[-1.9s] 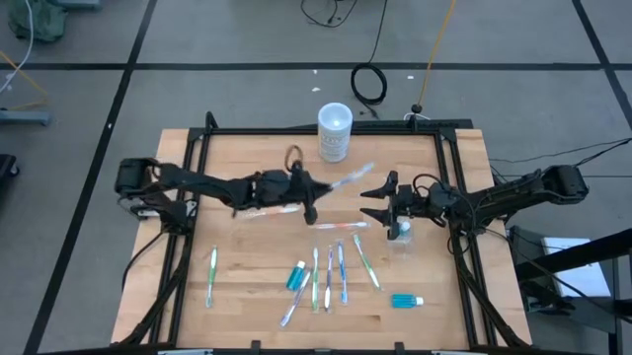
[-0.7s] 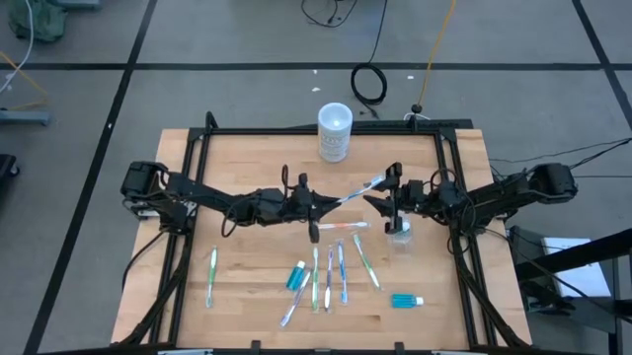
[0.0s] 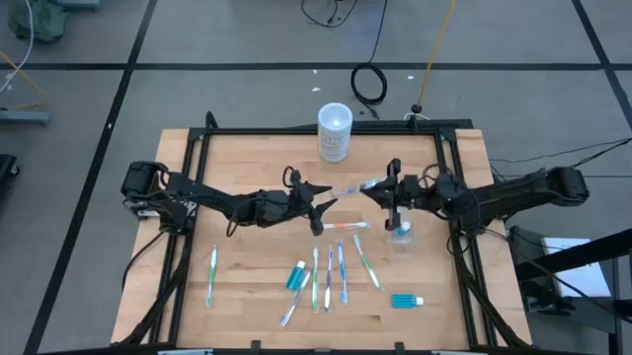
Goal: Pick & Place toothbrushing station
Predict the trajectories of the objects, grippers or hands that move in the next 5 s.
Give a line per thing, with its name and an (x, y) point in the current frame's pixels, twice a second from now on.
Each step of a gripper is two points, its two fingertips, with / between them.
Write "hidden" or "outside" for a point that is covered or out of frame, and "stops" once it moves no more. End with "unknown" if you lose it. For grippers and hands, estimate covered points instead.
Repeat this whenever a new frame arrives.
blue wrapped toothbrush: (357, 188) (385, 231) (400, 234) (400, 236) (400, 236) (398, 236) stops
robot's left gripper: (332, 189)/(337, 200) (329, 192)/(335, 203) (330, 195)/(335, 206) (331, 194)/(336, 206) (331, 194)/(336, 206) (331, 194)/(336, 206) (331, 194)/(336, 206) (326, 200)/(331, 211) (280, 187)/(284, 199) (252, 198)/(256, 208) (253, 209)/(256, 219)
robot's right gripper: (360, 189)/(360, 189) (380, 234)/(380, 233) (398, 237)/(398, 235) (396, 240)/(396, 239) (392, 238)/(392, 230) (377, 226)/(377, 215) (340, 206)/(342, 196) stops

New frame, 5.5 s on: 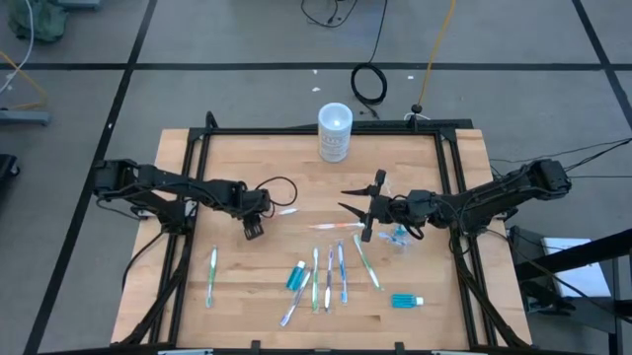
orange wrapped toothbrush: (268, 213) (272, 213) (275, 212) (292, 213) (308, 215) (324, 216) (326, 211) (328, 207) (328, 208) (326, 216) (331, 220)
robot's left gripper: (253, 213)/(255, 220) (261, 215)/(261, 216) (269, 213)/(269, 214) (279, 215)/(279, 215) (299, 223)/(299, 223) (312, 224)/(312, 225) (313, 218)/(313, 218) (314, 220)/(314, 220) (314, 223)/(314, 223) (313, 219)/(315, 223) (316, 201)/(318, 206)
robot's right gripper: (339, 202)/(341, 192) (339, 202)/(341, 192) (339, 202)/(341, 192) (339, 202)/(341, 192) (339, 202)/(341, 193) (336, 223)/(336, 212) (329, 237)/(326, 221) (316, 226)/(314, 217) (313, 221)/(312, 219) (313, 222)/(313, 222) (324, 212)/(324, 211)

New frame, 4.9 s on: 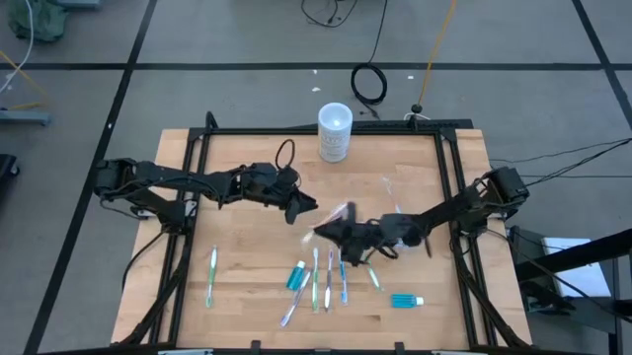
orange wrapped toothbrush: (325, 223) (354, 206) (382, 189) (394, 185) (402, 189) (400, 193) (397, 202) (396, 208) stops
robot's left gripper: (316, 202)/(318, 207) (315, 204)/(317, 210) (316, 202)/(318, 207) (315, 207)/(316, 213) (316, 208)/(317, 215) (316, 208)/(317, 215) (316, 208)/(317, 215) (315, 207)/(316, 214) (311, 209)/(311, 217) stops
robot's right gripper: (315, 229)/(315, 228) (383, 180)/(383, 180) (396, 166)/(396, 166) (391, 171)/(391, 171) (401, 176)/(401, 176) (397, 184)/(397, 184) (388, 193)/(391, 190) (385, 195)/(394, 187) (385, 195)/(393, 187) (386, 189)/(394, 181) (376, 194)/(382, 184)

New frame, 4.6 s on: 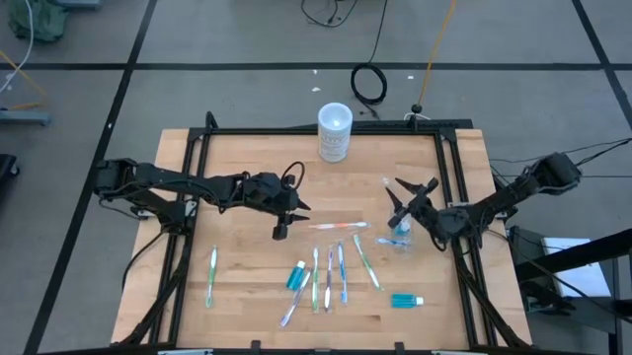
robot's left gripper: (311, 210)/(310, 219) (310, 210)/(309, 219) (310, 210)/(309, 219) (296, 217)/(296, 225) (276, 232)/(277, 240) (277, 228)/(279, 235) (285, 228)/(286, 235) (287, 227)/(288, 235) (287, 227)/(288, 235) (289, 227)/(290, 235) (319, 207)/(320, 213)
robot's right gripper: (386, 187)/(394, 179) (376, 191)/(383, 182) (371, 195)/(376, 185) (359, 211)/(360, 200) (315, 241)/(315, 228) (334, 228)/(335, 217) (350, 232)/(352, 223) (356, 231)/(356, 224) (349, 213)/(349, 212) (356, 222)/(356, 222) (355, 220)/(355, 220)

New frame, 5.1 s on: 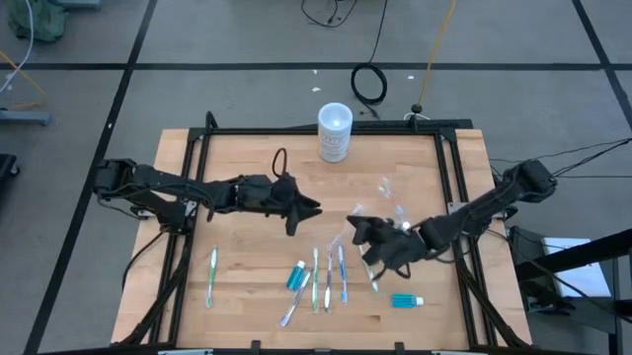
orange wrapped toothbrush: (345, 228) (337, 212) (336, 208) (337, 202) (334, 182) (333, 180) (332, 181) (335, 182) (335, 182) (338, 184) (352, 193)
robot's left gripper: (320, 206)/(322, 212) (328, 209)/(329, 215) (333, 216)/(334, 220) (333, 211)/(334, 213) (331, 182)/(331, 184) (332, 184)/(333, 186) (328, 183)/(328, 185) (330, 187)/(331, 189) (329, 188)/(329, 190) (329, 189)/(329, 193) (318, 185)/(320, 201)
robot's right gripper: (348, 216)/(348, 216) (340, 203)/(339, 203) (340, 197)/(339, 197) (340, 198)/(339, 197) (343, 192)/(345, 188) (333, 183)/(337, 175) (334, 192)/(338, 179) (328, 180)/(332, 169) (327, 182)/(328, 179) (327, 182)/(327, 181) (343, 195)/(344, 194)

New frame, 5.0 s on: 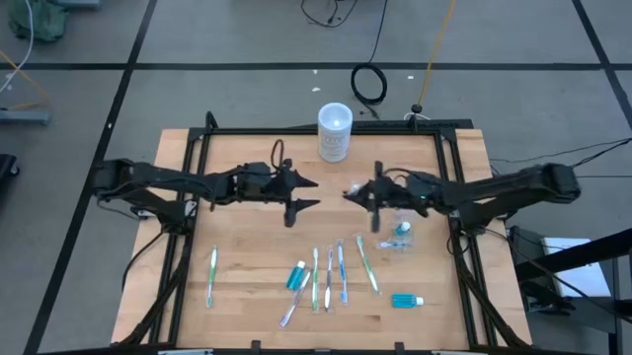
orange wrapped toothbrush: (352, 193) (404, 216) (397, 228) (397, 231) stops
robot's left gripper: (318, 185)/(320, 201) (307, 181)/(310, 198) (309, 184)/(312, 200) (310, 196)/(311, 213) (312, 195)/(312, 211) (306, 219)/(307, 234) (287, 242)/(293, 254) (232, 241)/(241, 253) (207, 266)/(219, 277) (197, 284)/(211, 291) (202, 282)/(216, 288)
robot's right gripper: (343, 195)/(344, 194) (396, 218)/(396, 217) (395, 230)/(395, 229) (394, 235)/(393, 229) (401, 189)/(404, 179) (407, 193)/(408, 184) (379, 199)/(381, 189) stops

